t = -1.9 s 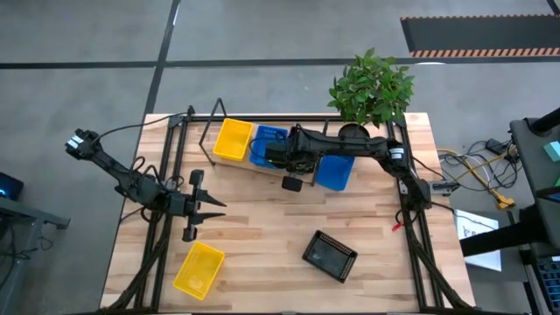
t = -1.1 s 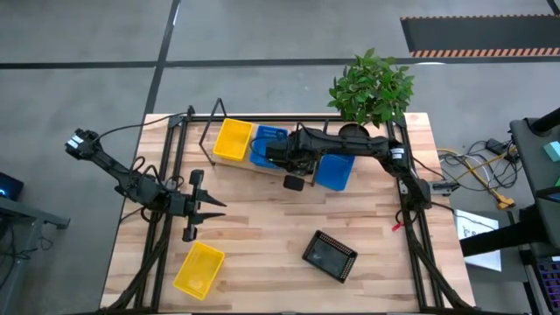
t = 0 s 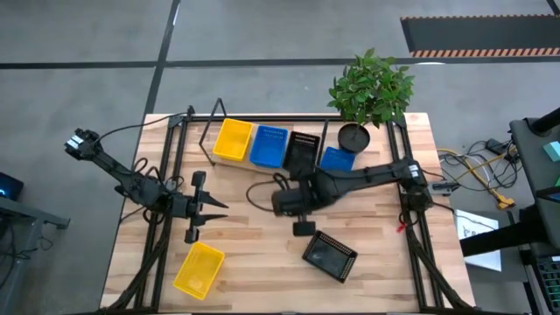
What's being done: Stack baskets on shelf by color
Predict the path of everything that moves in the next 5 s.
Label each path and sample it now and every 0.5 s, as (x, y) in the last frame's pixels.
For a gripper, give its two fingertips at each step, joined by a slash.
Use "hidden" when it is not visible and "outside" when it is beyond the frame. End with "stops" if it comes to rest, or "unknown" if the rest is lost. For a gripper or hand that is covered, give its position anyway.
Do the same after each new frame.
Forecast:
blue plastic basket: (335, 169) (335, 169) (335, 169) (335, 169) (335, 169) (334, 171) (329, 179) (323, 188) (319, 195) stops
robot's left gripper: (227, 208)/(226, 214) (228, 208)/(227, 215) (228, 208)/(227, 215) (228, 209)/(227, 215) (228, 209)/(227, 215) (228, 209)/(227, 215) (228, 209)/(227, 215) (228, 209)/(227, 215) (228, 209)/(228, 215) (234, 212)/(233, 219) (262, 230)/(261, 236)
robot's right gripper: (294, 204)/(294, 204) (306, 214)/(306, 214) (322, 209)/(322, 209) (329, 204)/(330, 197) (332, 194)/(335, 184) (332, 193)/(335, 185) (332, 190)/(332, 189) (328, 201)/(328, 201) (319, 215)/(319, 215) (312, 223)/(313, 219) (320, 230)/(320, 225)

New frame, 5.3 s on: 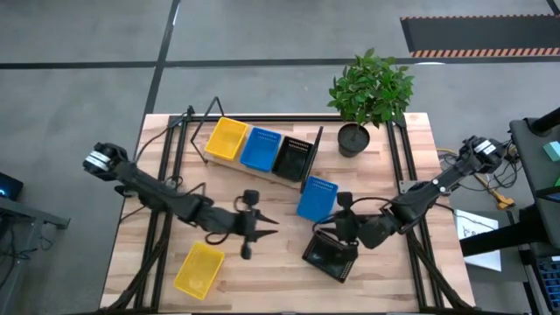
blue plastic basket: (317, 199) (317, 200) (317, 200) (318, 200) (318, 200) (318, 200) (318, 200) (318, 200) (318, 200) (318, 202) (309, 217)
robot's left gripper: (278, 225)/(277, 231) (296, 227)/(295, 232) (303, 218)/(303, 223) (312, 223)/(311, 228) (313, 219)/(312, 224) (310, 213)/(309, 225) (311, 213)/(309, 225) (311, 215)/(310, 223) (311, 219)/(311, 220) (314, 220)/(314, 220) (298, 237)/(298, 237)
robot's right gripper: (320, 228)/(320, 225) (322, 226)/(322, 224) (328, 197)/(328, 195) (338, 192)/(337, 190) stops

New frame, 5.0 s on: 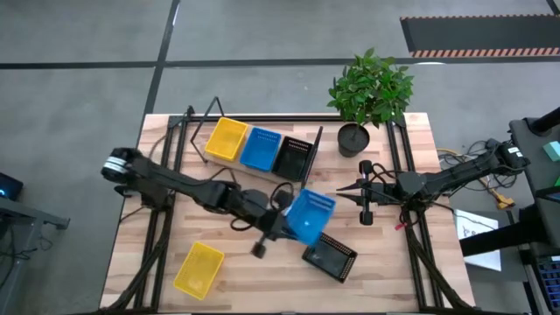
blue plastic basket: (309, 217) (281, 174) (269, 144) (264, 144) (263, 145) (262, 146) (262, 146) (262, 146) stops
robot's left gripper: (298, 237)/(298, 237) (274, 194)/(274, 194) (265, 163)/(265, 163) (260, 157)/(260, 157) (258, 159)/(258, 159) (258, 159)/(258, 159) (258, 159)/(258, 159) (257, 160)/(257, 160) (257, 160)/(257, 161) (258, 158)/(257, 163) (262, 169)/(261, 175)

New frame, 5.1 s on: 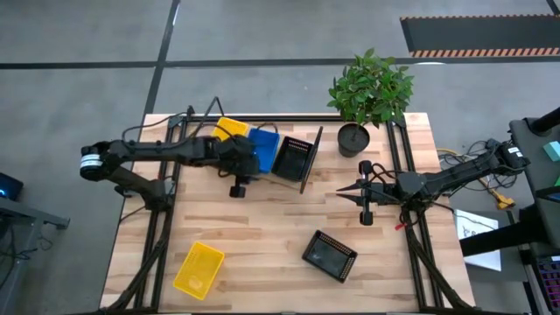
yellow plastic basket: (199, 270) (199, 270) (199, 270) (199, 270) (199, 270) (199, 270) (199, 270) (199, 270) (190, 267) (209, 258) (228, 218)
robot's left gripper: (261, 172)/(260, 177) (248, 168)/(247, 173) (249, 167)/(248, 172) (251, 209)/(251, 215) (228, 273)/(228, 278) (196, 298)/(196, 299) (188, 292)/(187, 302) (189, 288)/(187, 300) (189, 293)/(189, 294) (204, 285)/(204, 285) (222, 244)/(222, 244)

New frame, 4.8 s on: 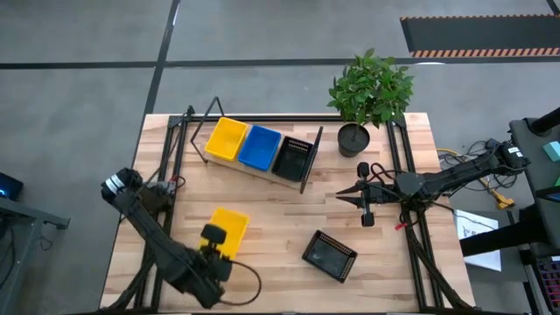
yellow plastic basket: (224, 234) (235, 184) (229, 144) (229, 139) (228, 136) (227, 137) stops
robot's left gripper: (216, 260)/(216, 260) (225, 206)/(225, 206) (219, 165)/(219, 165) (220, 150)/(220, 150) (219, 148)/(219, 148) (217, 150)/(217, 150) (217, 149)/(217, 149) (216, 150)/(216, 151) (215, 149)/(213, 154) (215, 165)/(214, 166) (215, 159)/(215, 159)

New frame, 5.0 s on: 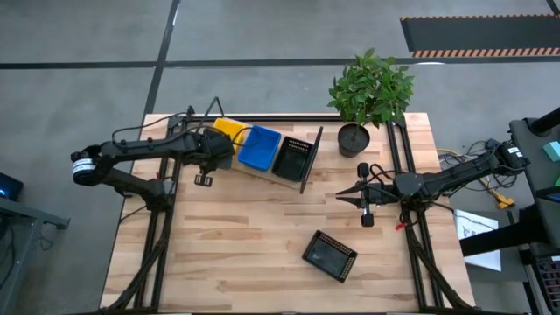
black plastic basket: (330, 256) (330, 256) (330, 256) (330, 256) (330, 256) (330, 256) (330, 256) (331, 254) (324, 246) (301, 229) (271, 194)
robot's left gripper: (215, 159)/(215, 159) (216, 156)/(216, 156) (231, 168)/(231, 168) (267, 203)/(267, 203) (270, 217)/(270, 217) (268, 222)/(268, 222) (268, 221)/(268, 222) (268, 220)/(268, 220) (260, 213)/(260, 214) (241, 193)/(241, 193) (236, 192)/(236, 192)
robot's right gripper: (336, 197)/(336, 195) (336, 197)/(336, 195) (336, 202)/(336, 200) (341, 218)/(341, 216) (327, 234)/(326, 232) (339, 259)/(338, 257) (348, 278)/(343, 271) (353, 273)/(348, 266) (339, 275)/(339, 275) (312, 256)/(312, 256) (274, 203)/(274, 203)

